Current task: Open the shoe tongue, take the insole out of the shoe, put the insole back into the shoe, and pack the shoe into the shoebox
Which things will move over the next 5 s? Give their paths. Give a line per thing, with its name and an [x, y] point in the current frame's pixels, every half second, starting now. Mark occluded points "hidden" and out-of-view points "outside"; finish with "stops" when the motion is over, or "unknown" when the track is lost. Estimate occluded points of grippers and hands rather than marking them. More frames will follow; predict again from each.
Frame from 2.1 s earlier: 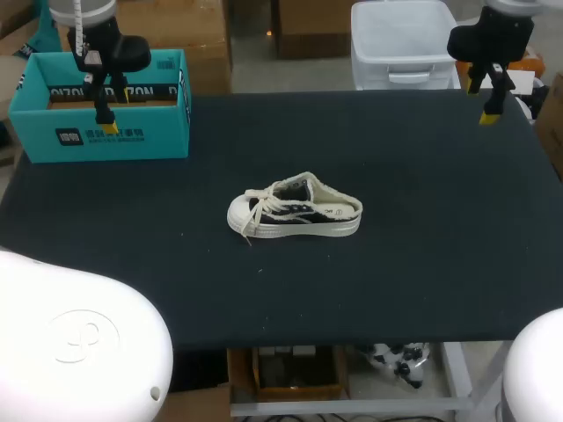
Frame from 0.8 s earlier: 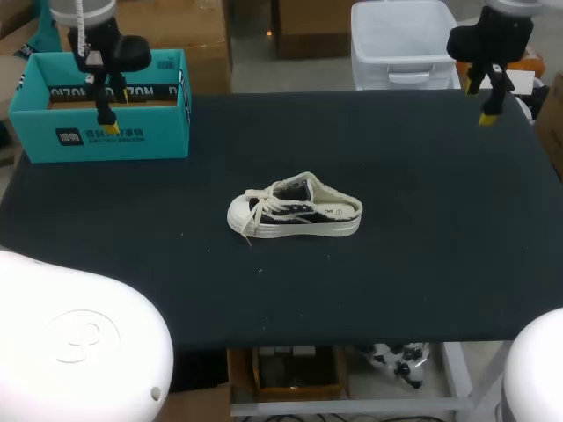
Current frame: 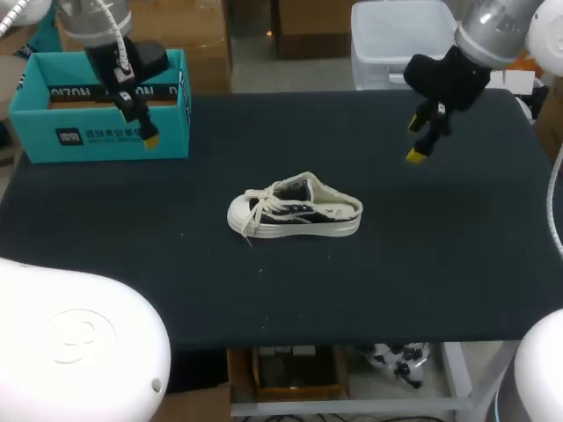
robot's left gripper: [141, 127] [141, 129] [165, 151] [193, 163] [207, 169] [209, 171] [211, 173] [218, 173] [244, 176] [290, 177] [303, 185]
robot's right gripper: [415, 140] [414, 143] [369, 167] [366, 197] [362, 208] [352, 213] [347, 215] [344, 216] stops

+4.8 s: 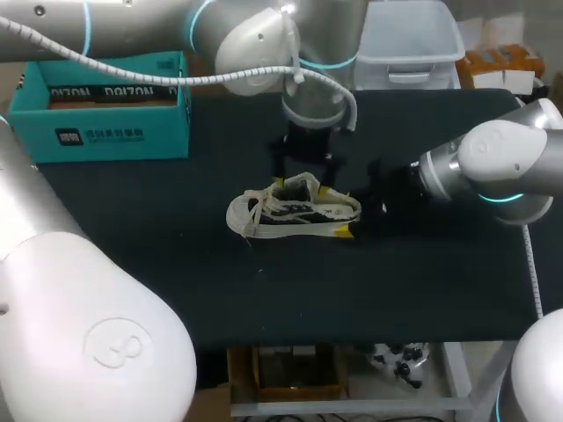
robot's left gripper: [302, 182] [299, 188] [293, 183] [264, 188] [258, 190] [264, 171] [283, 159] [282, 163] [287, 171] [269, 167] [245, 188]

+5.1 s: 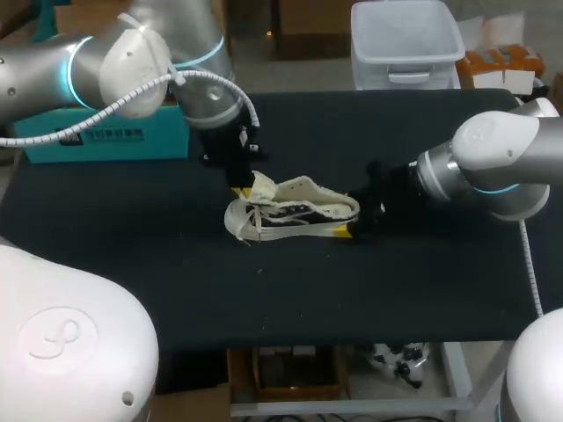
robot's left gripper: [245, 189] [255, 172] [277, 150] [284, 151] [287, 174] [294, 187] [297, 200] [299, 212] [303, 215] stops

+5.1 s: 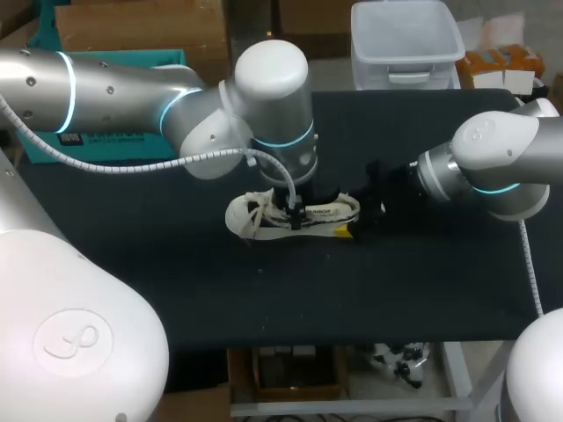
blue and white insole: [296, 215] [296, 211] [297, 207] [301, 203] [306, 199] [311, 194] [310, 179] [308, 164] [307, 149] [245, 152] [214, 157]
robot's left gripper: [301, 217] [302, 207] [305, 200] [309, 191] [315, 187] [320, 184] [317, 169] [313, 149] [297, 134] [232, 136] [191, 149]
robot's right gripper: [342, 217] [343, 216] [344, 214] [344, 214] [344, 215] [343, 216] [343, 216] [347, 216] [372, 196] [348, 171] [321, 173]

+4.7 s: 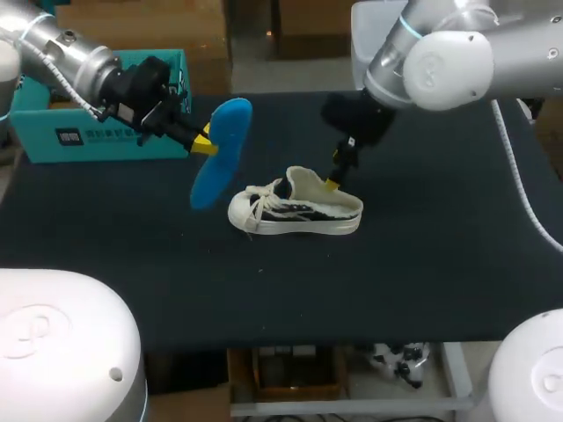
black and white canvas shoe: [295, 206] [295, 206] [295, 206] [295, 206] [295, 206] [294, 209] [296, 216] stops
blue and white insole: [221, 153] [209, 159] [198, 166] [192, 168] [210, 152] [220, 141] [220, 142] [221, 144] [225, 145] [242, 148] [249, 159]
robot's left gripper: [210, 142] [186, 155] [180, 158] [184, 157] [203, 140] [214, 125] [213, 129] [214, 131] [217, 131] [231, 132] [243, 146]
robot's right gripper: [333, 171] [315, 176] [309, 179] [311, 183] [312, 182] [309, 190] [318, 200] [315, 206] [329, 192] [342, 180] [352, 177]

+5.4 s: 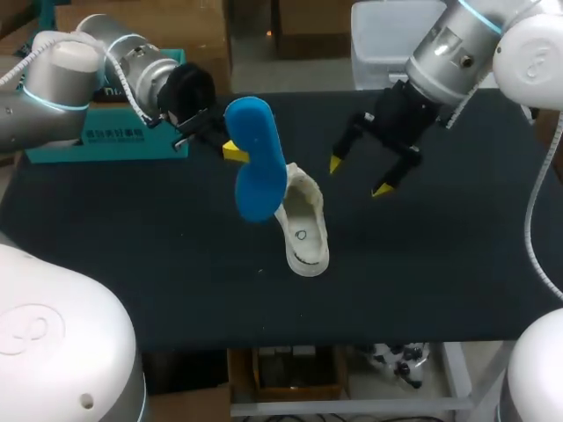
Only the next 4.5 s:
blue and white insole: [257, 159] [268, 176] [279, 193] [289, 210] [289, 216] [295, 219] [304, 232] [309, 235] [310, 230] [308, 231]
robot's left gripper: [247, 147] [254, 157] [270, 177] [280, 199] [282, 206] [282, 214] [265, 185] [248, 166] [244, 155] [242, 167]
robot's right gripper: [358, 179] [333, 187] [326, 207] [320, 218] [315, 218] [315, 221] [323, 226] [326, 226] stops

